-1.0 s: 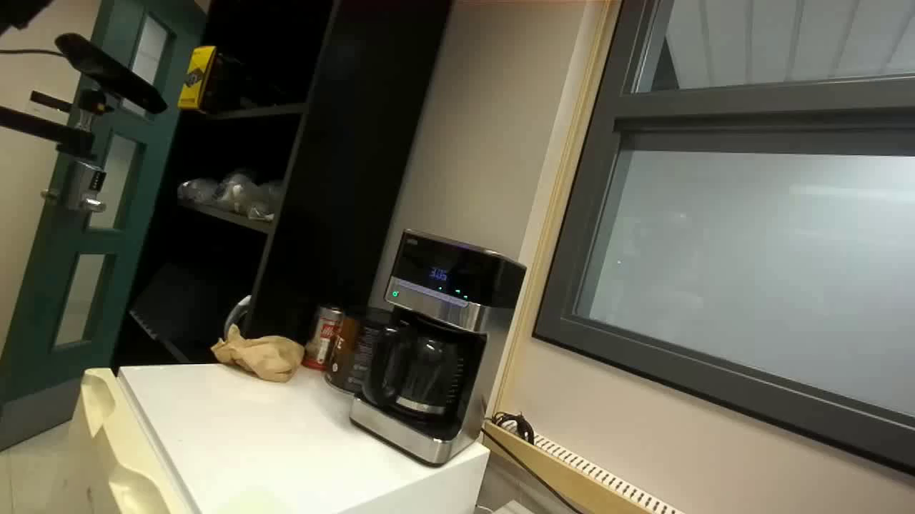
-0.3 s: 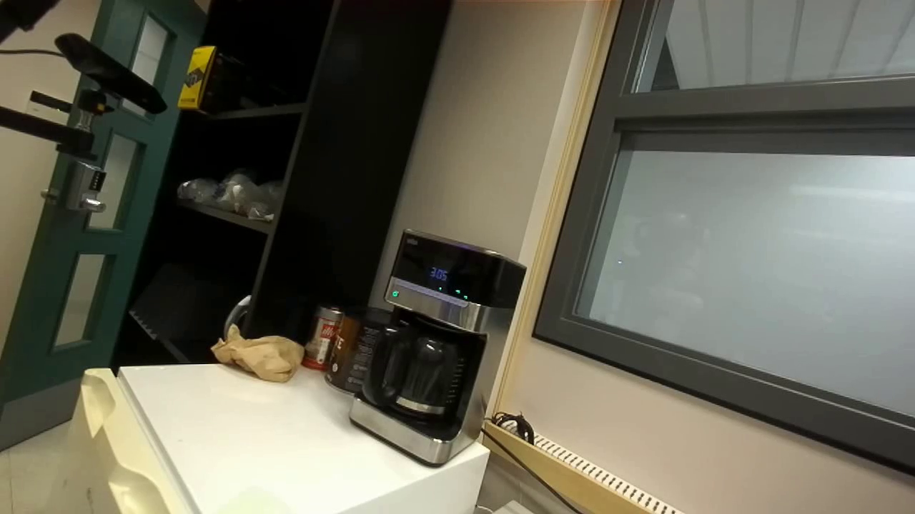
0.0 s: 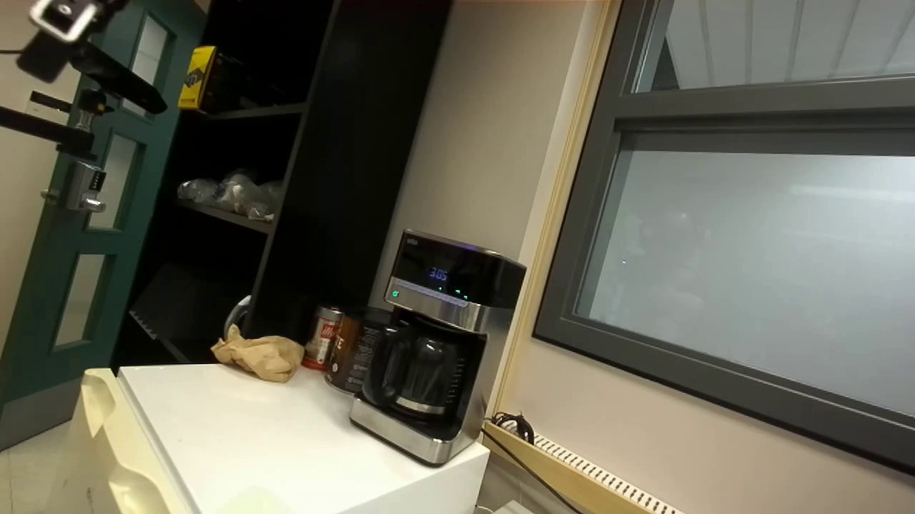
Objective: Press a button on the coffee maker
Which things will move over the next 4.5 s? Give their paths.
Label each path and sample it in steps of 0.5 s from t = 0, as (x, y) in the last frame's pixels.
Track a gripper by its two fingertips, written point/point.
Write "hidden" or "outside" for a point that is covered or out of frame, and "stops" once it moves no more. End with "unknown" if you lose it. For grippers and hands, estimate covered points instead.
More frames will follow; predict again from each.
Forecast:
gripper: (61, 36)/(46, 77) (221, 138)/(185, 154) (341, 202)/(329, 204) (406, 236)/(406, 237) (430, 268)/(430, 268) (445, 289)/(445, 289) (454, 303)/(453, 303) (455, 312)/(455, 312) (438, 313)/(438, 313) (399, 314)/(398, 314)

